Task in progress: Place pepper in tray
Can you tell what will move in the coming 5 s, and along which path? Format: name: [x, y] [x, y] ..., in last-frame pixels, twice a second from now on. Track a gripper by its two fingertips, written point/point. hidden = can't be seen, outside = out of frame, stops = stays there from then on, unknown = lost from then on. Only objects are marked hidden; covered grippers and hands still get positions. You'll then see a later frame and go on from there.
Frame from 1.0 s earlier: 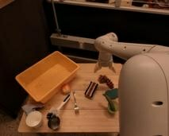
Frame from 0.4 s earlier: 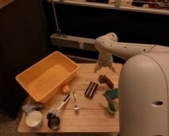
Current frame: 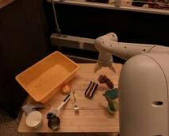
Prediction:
robot's right gripper: [95, 72]/[113, 71] [95, 72]/[113, 71] [95, 72]/[113, 71] [95, 72]/[113, 71] [98, 71]/[116, 72] [102, 78]/[119, 79] [105, 90]/[123, 89] [103, 94]/[119, 91] [102, 96]/[117, 91] [100, 98]/[114, 92] [99, 100]/[112, 93]

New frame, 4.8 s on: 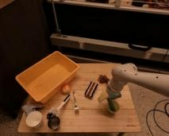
green pepper: [110, 103] [110, 103] [111, 102] [112, 98] [111, 88] [95, 72] [77, 65] [65, 64] [63, 70] [61, 73] [60, 76]
robot's right gripper: [99, 99]/[113, 93] [101, 99]/[109, 95] [103, 98]/[107, 96] [104, 95]/[108, 93] [104, 80]/[108, 79] [90, 66]/[94, 65] [72, 58]/[76, 58] [61, 57]/[65, 57] [57, 64]/[62, 63] [50, 71]/[63, 67] [50, 71]/[63, 67]

